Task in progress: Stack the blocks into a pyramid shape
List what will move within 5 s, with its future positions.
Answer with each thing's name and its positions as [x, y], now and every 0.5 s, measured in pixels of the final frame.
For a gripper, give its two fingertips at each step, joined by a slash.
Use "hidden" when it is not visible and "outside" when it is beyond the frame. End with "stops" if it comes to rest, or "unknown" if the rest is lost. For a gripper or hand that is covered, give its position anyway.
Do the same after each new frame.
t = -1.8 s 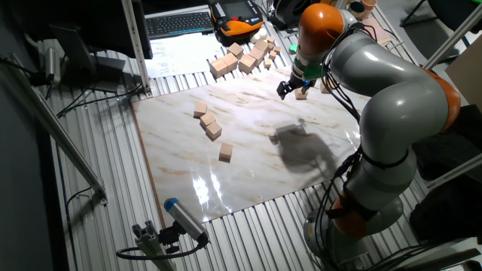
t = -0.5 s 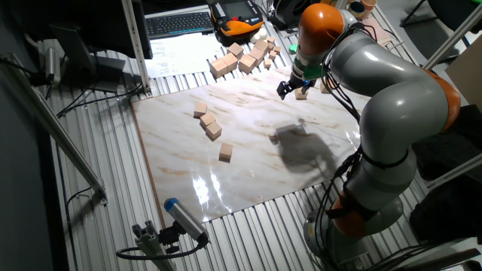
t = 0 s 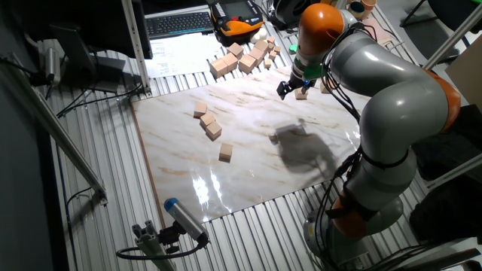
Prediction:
gripper: [282, 97]/[301, 92] [282, 97]/[301, 92] [284, 98]/[298, 93] [288, 98]/[294, 96] [291, 97]/[291, 97] [291, 97]/[291, 97] [291, 96]/[292, 96] [292, 90]/[301, 87] [297, 83]/[307, 80] [304, 83]/[313, 81] [301, 86]/[311, 84]

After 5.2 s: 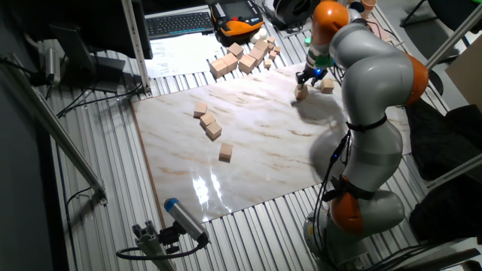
wooden cube: [301, 93] [301, 93] [301, 93] [301, 93] [301, 93] [301, 93] [301, 93] [300, 98] [299, 108] [298, 114] [297, 114]
gripper: [300, 86]/[310, 85] [296, 89]/[310, 86] [296, 87]/[310, 84] [296, 86]/[310, 84] [295, 87]/[308, 85] [296, 90]/[309, 88] [296, 93]/[305, 91] [296, 94]/[305, 92] [293, 102]/[303, 102] [292, 113]/[302, 115] [290, 113]/[300, 116]

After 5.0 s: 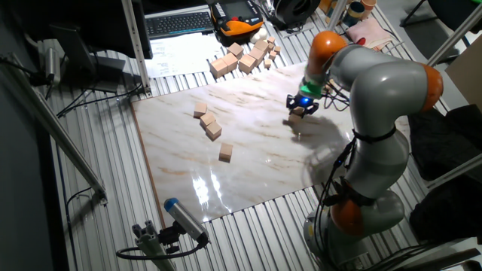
wooden cube: [297, 114] [288, 116] stops
gripper: [289, 113]/[299, 116] [283, 114]/[292, 118] [280, 114]/[288, 120] [280, 114]/[287, 121] [279, 111]/[288, 122] [279, 103]/[290, 116] [284, 93]/[298, 104] [291, 87]/[307, 95] [300, 83]/[317, 89] [309, 83]/[328, 87] [317, 82]/[335, 85]

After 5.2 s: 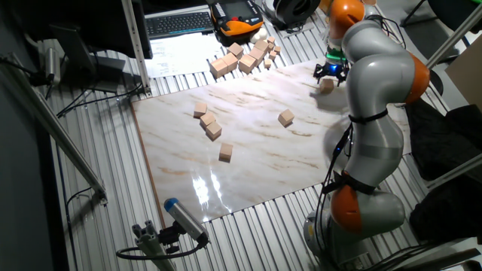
wooden cube: [327, 86] [327, 86] [327, 86] [327, 86] [327, 86] [327, 88] [325, 89] [322, 92] [318, 97] stops
gripper: [317, 82]/[335, 85] [317, 83]/[334, 84] [320, 81]/[339, 81] [319, 81]/[336, 82] [320, 84]/[334, 84] [322, 86]/[332, 86] [320, 85]/[330, 86] [315, 90]/[325, 93] [311, 96]/[320, 100] stops

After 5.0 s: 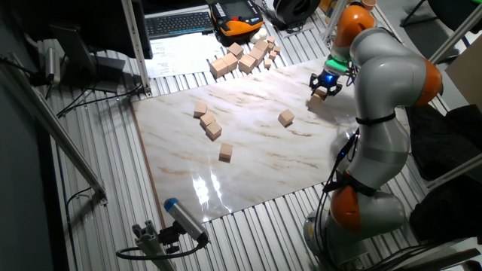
wooden cube: [319, 96] [316, 97] [307, 100] [301, 105] [295, 109] [293, 111] stops
gripper: [311, 94]/[321, 98] [310, 95]/[319, 100] [301, 98]/[310, 103] [296, 102]/[303, 109] [293, 104]/[299, 111] [290, 106]/[295, 114] stops

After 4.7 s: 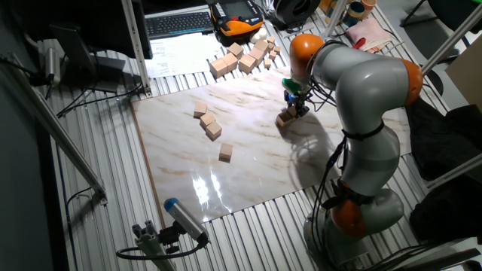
wooden cube: [284, 120] [284, 120] [282, 121] [279, 123] [275, 125] stops
wooden cube: [291, 113] [291, 113] [290, 114] [285, 116] [281, 117] stops
gripper: [289, 109]/[296, 116] [289, 109]/[296, 116] [288, 110]/[294, 117] [283, 111]/[289, 119] [279, 114]/[285, 122] [278, 114]/[284, 122] [278, 114]/[284, 122] [278, 114]/[284, 122] [277, 114]/[283, 122] [276, 112]/[284, 123] [275, 109]/[287, 122]

